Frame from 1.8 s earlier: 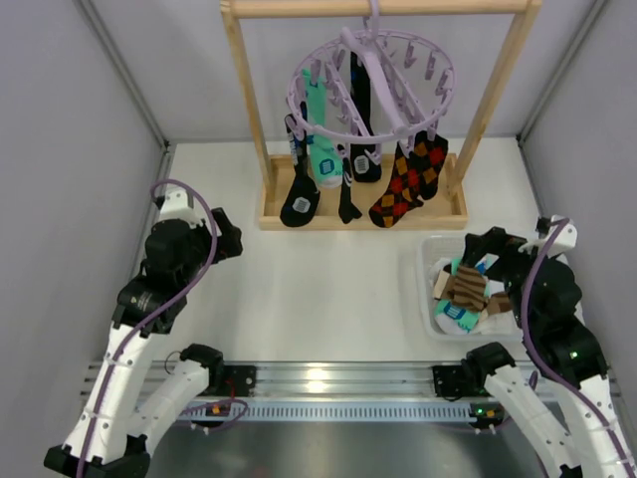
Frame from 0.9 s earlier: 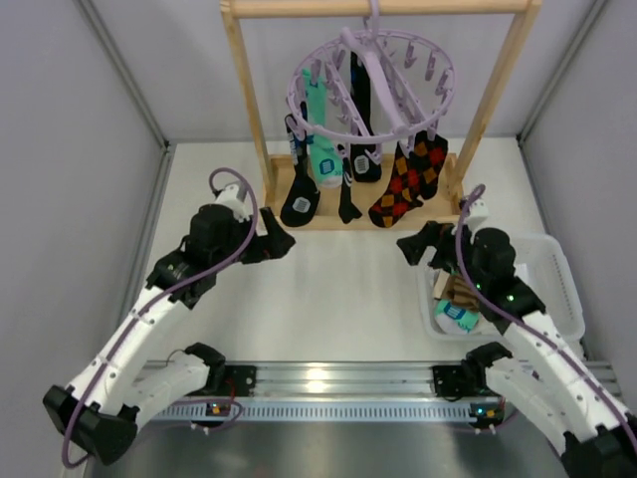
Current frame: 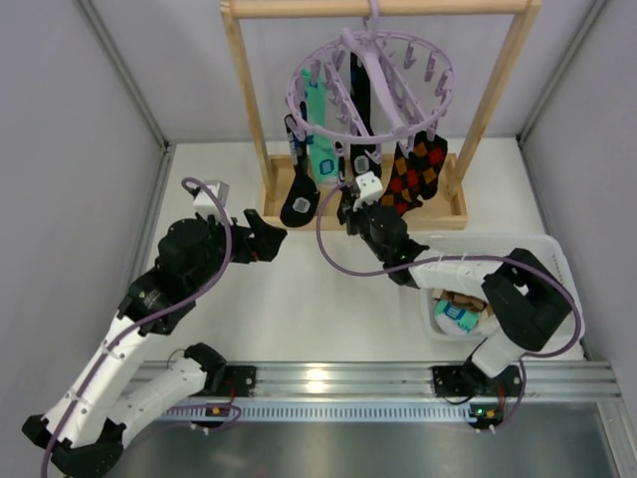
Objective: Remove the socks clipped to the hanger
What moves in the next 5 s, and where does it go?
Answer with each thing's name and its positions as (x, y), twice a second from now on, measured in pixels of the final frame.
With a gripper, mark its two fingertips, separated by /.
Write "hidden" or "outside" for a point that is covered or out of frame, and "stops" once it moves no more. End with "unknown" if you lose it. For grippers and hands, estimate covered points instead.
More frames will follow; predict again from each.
black sock with white stripes: (344, 193) (353, 204) (354, 217) (350, 226) (346, 230) (372, 244) (427, 250) (463, 257) (453, 261) stops
robot's left gripper: (252, 230)/(285, 230) (263, 186)/(297, 186) (318, 164)/(355, 164) (330, 151)/(362, 150) (339, 149)/(357, 150) (346, 148)/(353, 148) (324, 169)/(362, 172) (270, 199)/(308, 198) (254, 207)/(292, 205) (249, 209)/(286, 208) (262, 214)/(298, 220)
robot's right gripper: (341, 204)/(343, 203) (350, 218)/(350, 218) (343, 235)/(344, 235) (337, 243)/(338, 243) (331, 251)/(331, 250) (340, 248)/(340, 248) (422, 221)/(423, 221) (472, 236)/(473, 236) (442, 267)/(463, 273) (440, 229)/(478, 238) (394, 219)/(425, 208)

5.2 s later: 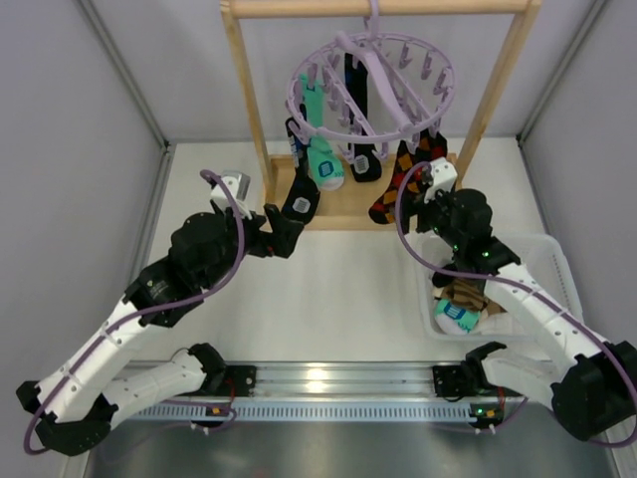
red and orange argyle sock: (399, 185) (398, 188) (392, 186) (373, 195) (343, 210) (326, 213) (322, 216) (338, 230) (381, 246) (465, 235) (497, 248)
red and orange argyle sock: (427, 168) (430, 168) (428, 169) (419, 173) (397, 186) (368, 202) (369, 201) (372, 196) (377, 191) (379, 195) (375, 187)
black sock with blue patches: (302, 174) (302, 174) (301, 174) (300, 171) (302, 158) (309, 144) (310, 141) stops
black sock with grey patch: (360, 121) (360, 121) (360, 121) (363, 121) (376, 126) (395, 134) (394, 134) (394, 133) (394, 133) (392, 138) (391, 139)
mint green sock: (320, 134) (320, 134) (321, 134) (323, 132) (333, 127) (346, 125) (346, 125) (346, 125) (346, 127) (345, 132) (345, 133)
robot's left gripper: (266, 218)/(302, 224) (271, 220)/(307, 227) (270, 221)/(305, 228) (271, 198)/(307, 204) (309, 150)/(353, 157) (315, 151)/(359, 160) (324, 148)/(357, 154) (331, 146)/(344, 148) (318, 151)/(353, 157) (280, 190)/(323, 197) (251, 203)/(293, 208)
robot's right gripper: (392, 208)/(422, 195) (395, 201)/(425, 181) (386, 201)/(394, 193) (363, 207)/(363, 206) (331, 222)/(332, 221) (319, 226)/(320, 226) (316, 229)/(316, 228) (315, 232)/(315, 231) (382, 225)/(383, 225) (495, 223)/(495, 223) (539, 236)/(540, 237)

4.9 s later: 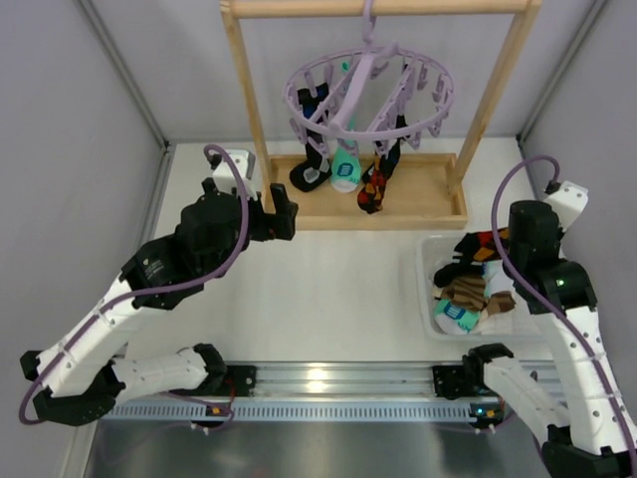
red and orange argyle sock: (496, 245) (502, 267) (501, 275) stops
red and orange argyle sock: (374, 184) (377, 204) (376, 200) (375, 197) (369, 191) (363, 194) (346, 204) (343, 211) (337, 215) stops
robot's left gripper: (253, 201)/(295, 206) (252, 208)/(294, 213) (253, 209)/(295, 214) (255, 214)/(296, 219) (263, 218)/(303, 225) (267, 212)/(307, 216) (316, 156)/(359, 162) (343, 145)/(386, 157) (344, 146)/(385, 158) (345, 148)/(385, 160) (348, 148)/(381, 157)
robot's right gripper: (531, 234)/(532, 234) (516, 257)/(524, 261) (484, 220)/(520, 239) (380, 225)/(407, 210) (358, 213)/(387, 198) (354, 204)/(355, 204) (337, 216)/(338, 216) (332, 225)/(333, 225) (326, 227)/(327, 226) stops

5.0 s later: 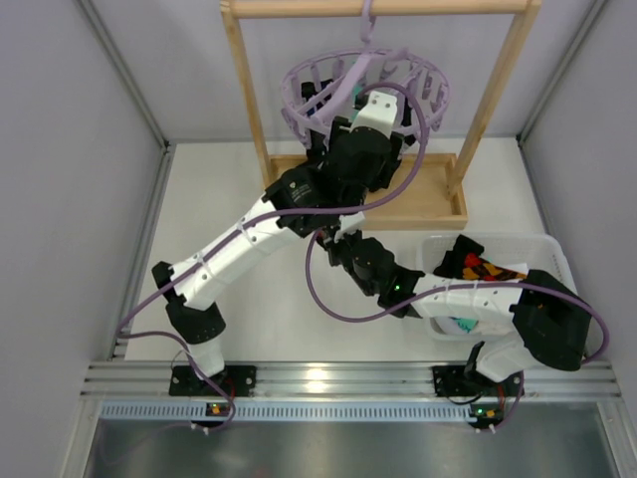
red and orange argyle sock: (336, 215) (353, 218) (375, 225) (438, 225) (477, 248) (501, 264) (520, 264) (526, 262) stops
robot's left gripper: (348, 147)/(380, 156) (357, 147)/(367, 149) (358, 147)/(369, 149) (349, 150)/(379, 156) (321, 169)/(365, 176) (290, 209)/(332, 215) (258, 208)/(300, 211) (259, 212)/(300, 215) (267, 231)/(307, 233) (267, 238)/(306, 237) (286, 227)/(316, 225)
robot's right gripper: (322, 229)/(323, 229) (322, 231)/(323, 231) (362, 235)/(363, 235) (430, 226)/(431, 226) (483, 236)/(484, 236) (501, 256)/(502, 257) (493, 258)/(509, 287) (508, 229)/(535, 255) (430, 208)/(454, 211) (384, 212)/(409, 210) (405, 213)/(432, 204)

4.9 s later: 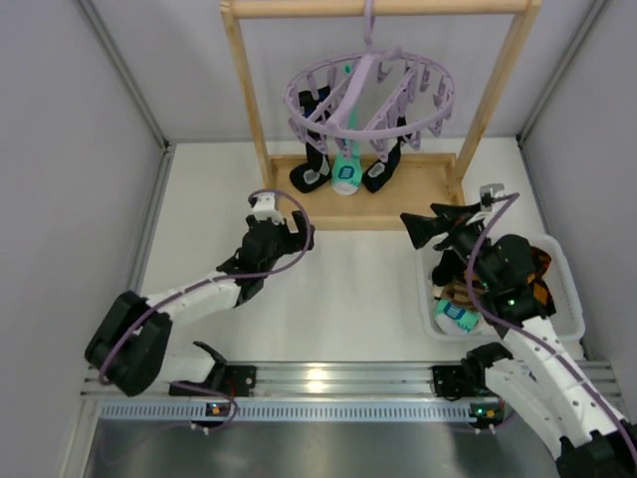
black sock with blue patches: (313, 140) (313, 140) (313, 140) (314, 144) (313, 173) (317, 200) (357, 211) (398, 213) (406, 213) stops
black sock with grey patch: (391, 139) (391, 139) (391, 139) (390, 139) (389, 138) (362, 134) (337, 141) (327, 150) (325, 154) stops
mint green sock: (347, 135) (347, 135) (347, 135) (346, 134) (342, 140) (306, 144) (307, 167) (319, 179) (327, 180) stops
purple round clip hanger: (370, 96) (369, 96) (368, 96) (364, 95) (376, 98) (379, 94) (382, 91) (385, 89) (381, 85) stops
robot's left gripper: (283, 230)/(313, 227) (308, 180)/(336, 180) (308, 159)/(332, 161) (320, 171)/(321, 171) (317, 200)/(318, 200) (314, 235)/(315, 236) (361, 252)/(362, 252) (411, 249)/(412, 249) stops
robot's right gripper: (403, 213)/(430, 204) (409, 238)/(437, 219) (402, 253)/(424, 226) (398, 253)/(419, 227) (407, 253)/(430, 226) (421, 249)/(446, 221) (417, 205)/(445, 196) (414, 173)/(448, 168) (374, 168)/(408, 156) (380, 160)/(409, 148) (385, 159)/(411, 148)

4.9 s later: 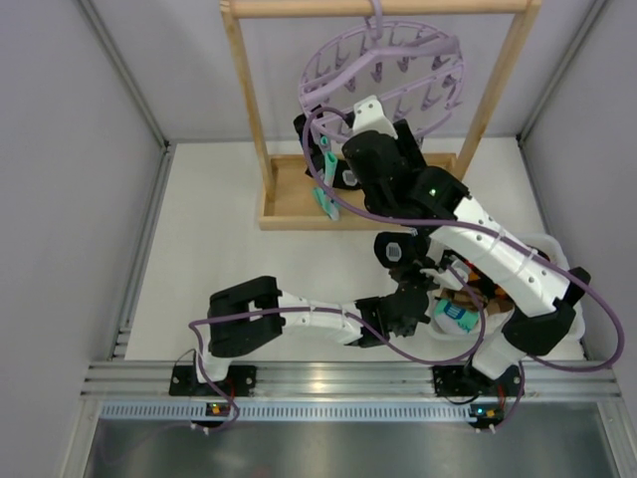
black sock with blue patches: (406, 213) (406, 212) (406, 212) (396, 212) (400, 210) (401, 208) (397, 210) (384, 211) (387, 205) (400, 203) (406, 205)
mint green sock: (326, 180) (325, 178) (324, 178) (324, 178) (322, 177) (320, 175) (320, 174) (319, 173) (315, 170) (318, 173) (318, 176)
robot's left gripper: (414, 246)/(414, 247) (413, 243)/(414, 244) (412, 243)/(413, 244) (393, 247)/(394, 248) (400, 242)/(400, 243) (403, 242)/(404, 242) (402, 244)/(402, 245) (385, 250)/(386, 251) (394, 238)/(395, 238) (405, 234)/(405, 234) (411, 238)/(412, 238)
robot's right gripper: (386, 159)/(412, 148) (385, 158)/(404, 150) (390, 151)/(399, 147) (387, 151)/(396, 147) (374, 150)/(396, 141) (378, 145)/(388, 141) (375, 145)/(383, 141) (367, 148)/(376, 145) (349, 154)/(364, 147) (344, 159)/(377, 145) (361, 154)/(385, 145)

